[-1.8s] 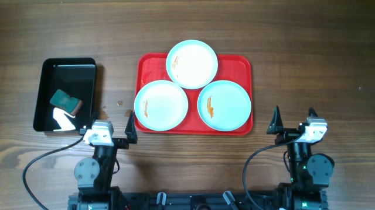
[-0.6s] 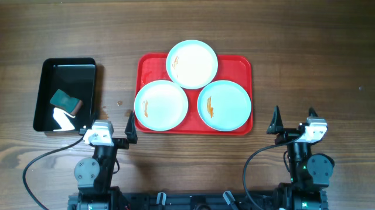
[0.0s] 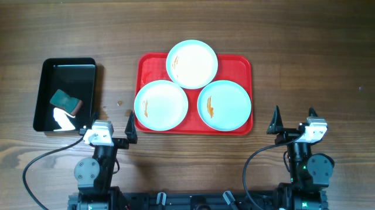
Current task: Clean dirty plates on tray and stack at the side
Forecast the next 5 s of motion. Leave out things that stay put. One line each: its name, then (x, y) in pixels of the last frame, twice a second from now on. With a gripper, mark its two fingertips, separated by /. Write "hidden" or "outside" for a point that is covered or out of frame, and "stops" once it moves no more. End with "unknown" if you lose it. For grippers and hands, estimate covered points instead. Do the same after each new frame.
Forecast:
robot's left gripper: (98, 111)/(130, 113) (98, 111)/(130, 113) (98, 111)/(130, 113) (98, 111)/(130, 113) (98, 111)/(130, 113) (98, 111)/(130, 113) (98, 111)/(130, 113) (98, 111)/(130, 113) (98, 111)/(130, 113) (98, 110)/(131, 113) (153, 141)/(170, 176)

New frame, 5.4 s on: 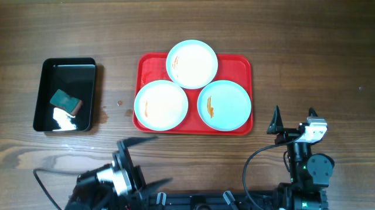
robot's left gripper: (156, 140)/(170, 177) (109, 90)/(133, 105) (119, 85)/(135, 106) (95, 91)/(121, 94) (92, 92)/(125, 88) (98, 89)/(126, 77) (64, 97)/(85, 74) (58, 105)/(72, 80) (58, 110)/(71, 86) (60, 110)/(70, 89) (63, 108)/(70, 92)

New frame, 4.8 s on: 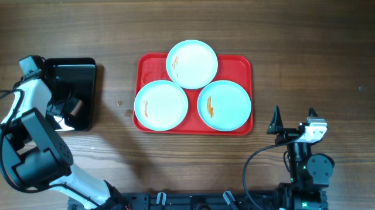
green and orange sponge: (66, 102) (66, 102) (66, 102) (66, 102) (65, 98) (64, 91) (69, 94) (72, 91) (70, 85) (71, 85) (65, 77)
robot's left gripper: (63, 108)/(72, 89) (62, 108)/(69, 94) (63, 110)/(70, 95) (65, 107)/(69, 98) (69, 100)/(69, 100) (63, 88)/(63, 88) (72, 101)/(72, 101) (73, 88)/(73, 88) (68, 85)/(68, 84) (72, 83)/(72, 83) (63, 72)/(63, 72)

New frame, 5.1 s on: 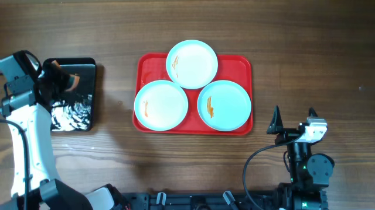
green and orange sponge: (63, 76) (70, 85) (59, 61) stops
robot's left gripper: (62, 76)/(62, 76) (70, 83)/(70, 83) (61, 60)/(61, 60) stops

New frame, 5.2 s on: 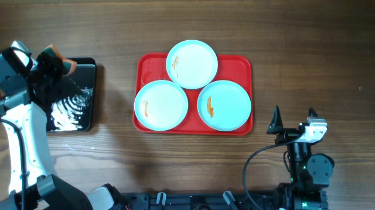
green and orange sponge: (58, 61) (58, 61) (58, 61) (58, 61) (58, 61) (58, 61) (56, 66) (53, 71) (56, 75) (62, 85) (59, 78)
robot's left gripper: (59, 60)/(59, 60) (59, 60)/(59, 60) (59, 60)/(59, 60) (59, 60)/(59, 60) (59, 60)/(59, 60) (59, 60)/(59, 60) (59, 60)/(59, 60) (60, 78)/(60, 77) (49, 71)/(49, 71) (58, 71)/(58, 71) (66, 82)/(66, 82)

